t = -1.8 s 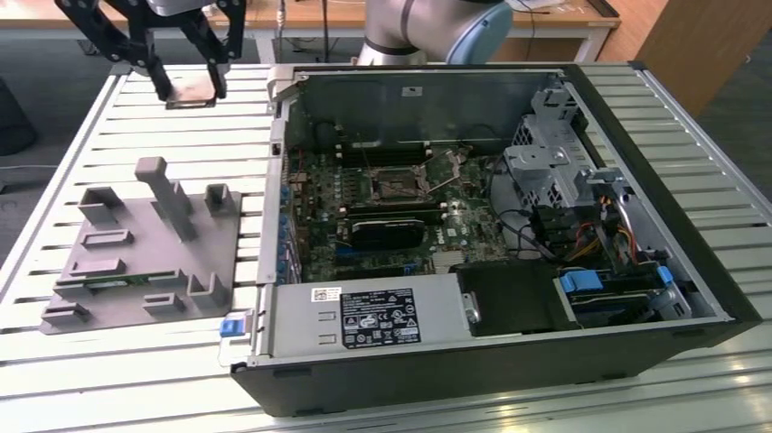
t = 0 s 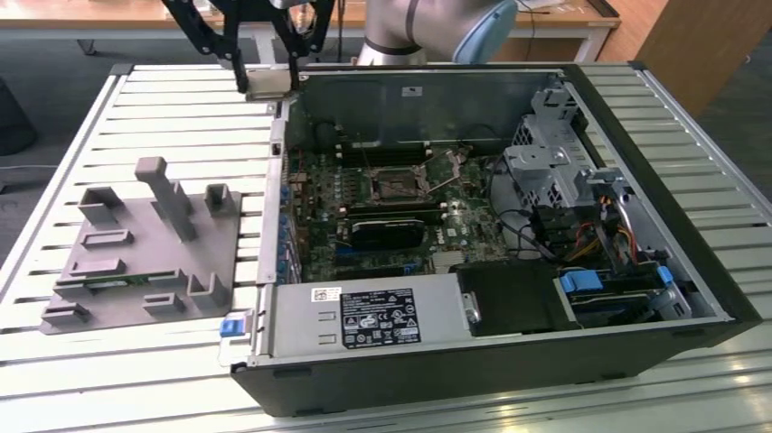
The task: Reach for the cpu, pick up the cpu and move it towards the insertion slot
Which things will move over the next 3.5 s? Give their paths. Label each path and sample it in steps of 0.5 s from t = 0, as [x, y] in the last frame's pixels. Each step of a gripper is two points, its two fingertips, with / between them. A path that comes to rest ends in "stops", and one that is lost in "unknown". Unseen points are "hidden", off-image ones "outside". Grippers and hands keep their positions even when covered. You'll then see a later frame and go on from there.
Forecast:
square silver CPU: [268, 84] [284, 79] [301, 75] [317, 72] [333, 70] [348, 68] [364, 68] [380, 68]
gripper: [295, 82]/[250, 83] [310, 76]/[266, 78] [324, 72]/[282, 73] [339, 68]/[297, 69] [355, 67]/[314, 68] [371, 67]/[331, 68] [385, 66]/[346, 67] [400, 65]/[361, 67]

